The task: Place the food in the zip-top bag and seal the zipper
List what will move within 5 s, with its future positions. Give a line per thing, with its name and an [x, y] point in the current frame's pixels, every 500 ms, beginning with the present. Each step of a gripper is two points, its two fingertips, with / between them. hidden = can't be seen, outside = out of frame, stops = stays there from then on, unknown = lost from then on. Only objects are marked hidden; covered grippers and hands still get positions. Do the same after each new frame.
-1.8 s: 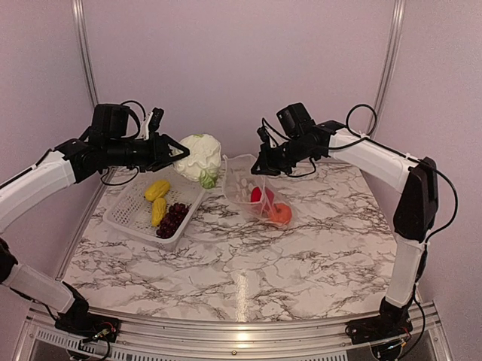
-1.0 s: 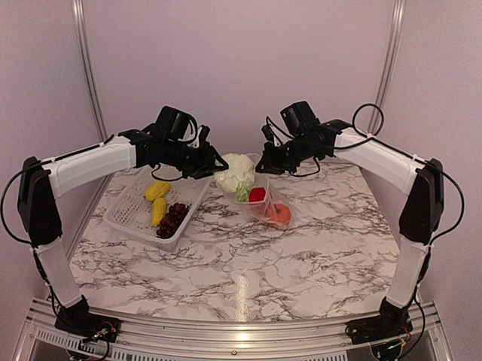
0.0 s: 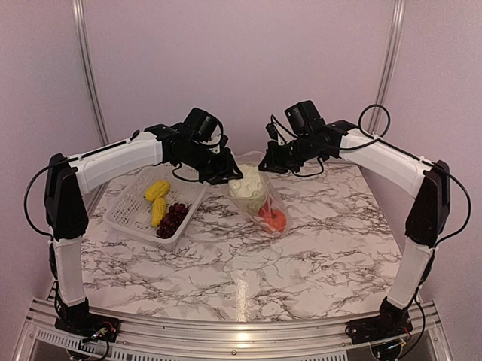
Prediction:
white cauliflower: [248, 186] [246, 184] [254, 187] [262, 186] [261, 186] [254, 190] [252, 201] stops
orange pumpkin: [274, 220] [273, 220] [268, 225] [272, 221] [272, 221] [268, 223] [269, 224] [269, 224] [270, 224] [263, 227] [256, 229]
robot's left gripper: [234, 180]/[241, 177] [231, 178]/[238, 175] [241, 183]/[247, 179] [248, 179]/[254, 175] [249, 181]/[257, 174] [239, 161]/[255, 149] [211, 167]/[230, 158] [204, 204]/[221, 199] [224, 200]/[226, 199] [236, 187]/[236, 187] [250, 163]/[250, 163]
robot's right gripper: [259, 168]/[259, 168] [258, 168]/[258, 168] [254, 168]/[254, 168] [251, 167]/[251, 167] [253, 167]/[253, 167] [257, 165]/[257, 165] [257, 167]/[257, 167] [256, 168]/[256, 168] [253, 176]/[257, 177] [268, 173]/[268, 173] [287, 168]/[287, 168]

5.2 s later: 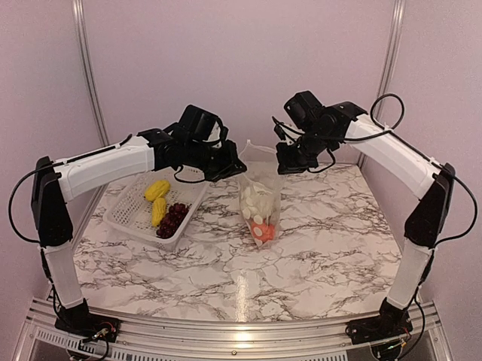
white cauliflower: [256, 202] [258, 202] [258, 202] [257, 203] [256, 205] [254, 206] [258, 202] [272, 203] [271, 203] stops
clear zip-top bag: [259, 192] [260, 191] [259, 190] [257, 193] [256, 196] [254, 196] [259, 192] [269, 195] stops
orange pumpkin: [262, 232] [267, 229] [269, 228] [272, 228] [274, 228] [275, 228] [278, 220] [297, 214] stops
robot's left gripper: [246, 169]/[246, 169] [244, 174]/[244, 174] [231, 172]/[245, 165] [224, 169]/[239, 163] [226, 174]/[233, 171] [228, 171]/[228, 171] [239, 143]/[240, 143] [203, 179]/[229, 166] [141, 141]/[170, 126] [147, 171]/[166, 165] [157, 185]/[174, 181]
robot's right gripper: [279, 172]/[280, 172] [277, 168]/[283, 168] [274, 162]/[274, 162] [270, 164]/[270, 164] [269, 164]/[269, 164] [265, 165]/[270, 164] [275, 137]/[275, 137] [276, 169]/[276, 169] [269, 170]/[269, 170] [267, 171]/[267, 171] [265, 171]/[265, 171]

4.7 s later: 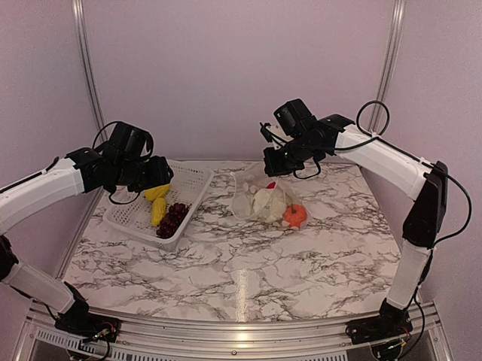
white cauliflower: [269, 205] [269, 205] [269, 205] [270, 205] [270, 205] [269, 205] [267, 206] [262, 209] [260, 211] stops
clear zip-top bag: [267, 197] [267, 197] [267, 197] [267, 198] [267, 198] [266, 198] [265, 198] [261, 200] [259, 201] stops
orange pumpkin: [294, 215] [294, 215] [294, 215] [294, 215] [294, 215] [294, 215] [293, 217] [287, 221] [285, 223] stops
red pepper: [273, 192] [273, 192] [273, 192] [273, 193] [273, 193] [272, 193] [271, 193] [268, 195] [265, 197] [265, 198] hidden
yellow corn cob: [158, 211] [158, 211] [158, 211] [159, 211] [160, 205] [166, 176] [205, 157] [228, 182] [240, 190] [246, 186] [254, 187]
robot's left gripper: [155, 179]/[172, 174] [159, 197]/[176, 194] [148, 201]/[163, 198] [152, 211]/[165, 209] [156, 209]/[166, 207] [155, 174]/[165, 169] [202, 159]/[208, 155] [225, 186]/[232, 183] [237, 197]/[244, 193] [240, 195]/[248, 190] [251, 191]/[258, 184]
robot's right gripper: [266, 171]/[266, 171] [265, 172]/[265, 172] [266, 174]/[266, 174] [266, 175]/[266, 175] [266, 175]/[266, 175] [266, 175]/[266, 175] [263, 170]/[263, 170] [260, 167]/[260, 167] [260, 173]/[260, 173] [258, 174]/[258, 174] [256, 174]/[256, 174]

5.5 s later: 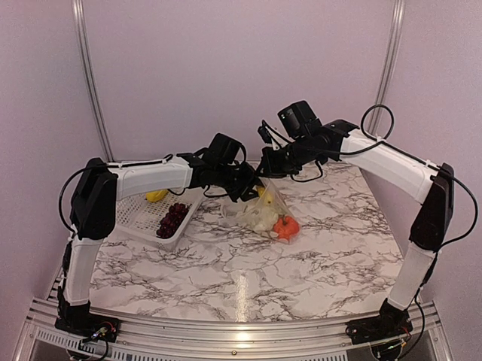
white cauliflower: [261, 215] [260, 216] [250, 212] [255, 221] [262, 216] [276, 208] [274, 211] [272, 212] stops
clear zip-top bag: [260, 205] [259, 206] [251, 204] [259, 206] [267, 197] [278, 194] [274, 202] [272, 203] [270, 202] stops
orange pumpkin: [286, 227] [284, 230] [270, 229] [280, 231] [286, 222] [302, 211] [301, 212] [300, 214] [298, 217] stops
red pepper: hidden hidden hidden [257, 206] [258, 201] [272, 195] [272, 196] [271, 197] stops
yellow corn cob: [264, 193] [273, 195] [267, 192] [268, 198] [269, 192] [281, 186] [281, 188] stops
yellow corn cob: [158, 190] [158, 190] [158, 190] [158, 190] [158, 190] [158, 190] [158, 190] [158, 190] [158, 190] [162, 186] [172, 177]
robot's left gripper: [260, 194]/[266, 186] [263, 195]/[272, 179] [257, 185]/[267, 171] [251, 186]/[263, 174] [235, 168]/[248, 158] [180, 159]/[197, 153] [156, 174]/[174, 174] [150, 181]/[165, 188] [146, 181]/[166, 193] [152, 185]/[166, 192] [160, 178]/[174, 181]
robot's right gripper: [256, 173]/[256, 173] [258, 170]/[258, 170] [254, 162]/[254, 162] [264, 163]/[264, 163] [273, 156]/[273, 156] [276, 156]/[276, 156] [263, 174]/[263, 174] [260, 174]/[260, 174] stops

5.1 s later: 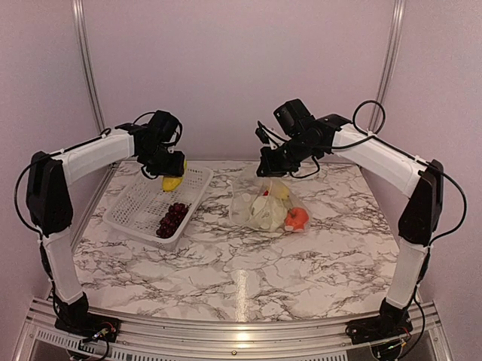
white cauliflower: [268, 213] [261, 213] [253, 215] [255, 219] [255, 221] [254, 221] [257, 219] stops
clear zip-top bag: [267, 202] [261, 202] [254, 201] [256, 204] [258, 208] [256, 209] [259, 205] [262, 197] stops
orange pumpkin: [296, 219] [288, 223] [278, 226] [281, 224] [282, 227] [280, 229] [286, 225] [286, 221] stops
red pepper: [268, 198] hidden hidden hidden hidden hidden hidden hidden [255, 198] stops
yellow corn cob: [278, 190] [274, 192] [267, 194] [266, 195] [269, 196] [271, 198] [277, 196] [275, 192] [268, 190] [270, 193] [270, 193]
yellow corn cob: [174, 174] [215, 169] [241, 184] [246, 203] [256, 202] [260, 199] [264, 199] [266, 197] [263, 202] stops
robot's left gripper: [167, 172]/[182, 173] [217, 168]/[228, 163] [238, 185]/[246, 180] [242, 205]/[251, 199] [253, 202]/[262, 191] [254, 200]/[263, 187] [256, 200]/[267, 184] [254, 186]/[267, 164] [217, 156]/[239, 138] [215, 202]/[236, 197] [240, 192]/[241, 192]
robot's right gripper: [258, 174]/[258, 174] [255, 173]/[255, 173] [251, 165]/[251, 165] [249, 170]/[249, 170] [246, 174]/[246, 174] [246, 175]/[246, 175] [258, 165]/[258, 165] [264, 158]/[264, 158] [268, 166]/[268, 166] stops

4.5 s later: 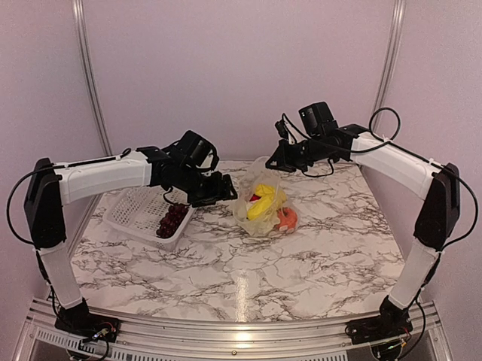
white cauliflower: [257, 217] [256, 216] [253, 210] [252, 208] [258, 212] stops
orange pumpkin: [285, 219] [283, 220] [276, 224] [276, 222] [283, 219] stops
yellow corn cob: [263, 206] [263, 203] [265, 195] [267, 200] [271, 202] [271, 202] [271, 203] [270, 204] [269, 206] stops
bunch of dark red grapes: [172, 220] [172, 220] [172, 220] [172, 220] [172, 220] [172, 220] [172, 220] [172, 220] [170, 218] [173, 202] [185, 173]
robot's left gripper: [215, 202]/[236, 197] [240, 192]/[241, 192] [249, 172]/[249, 172] [235, 166]/[251, 160] [160, 162]/[188, 156] [156, 194]/[182, 195] [161, 208]/[184, 211] [163, 217]/[185, 221] [164, 218]/[178, 220] [164, 193]/[174, 193] [178, 158]/[185, 155]
robot's right gripper: [266, 165]/[266, 165] [267, 164]/[267, 164] [276, 159]/[276, 159] [275, 158]/[275, 158] [272, 160]/[272, 160] [271, 161]/[271, 161] [271, 163]/[271, 163] [271, 165]/[271, 165] [271, 169]/[271, 169] [269, 169]/[269, 169] [265, 170]/[265, 170]

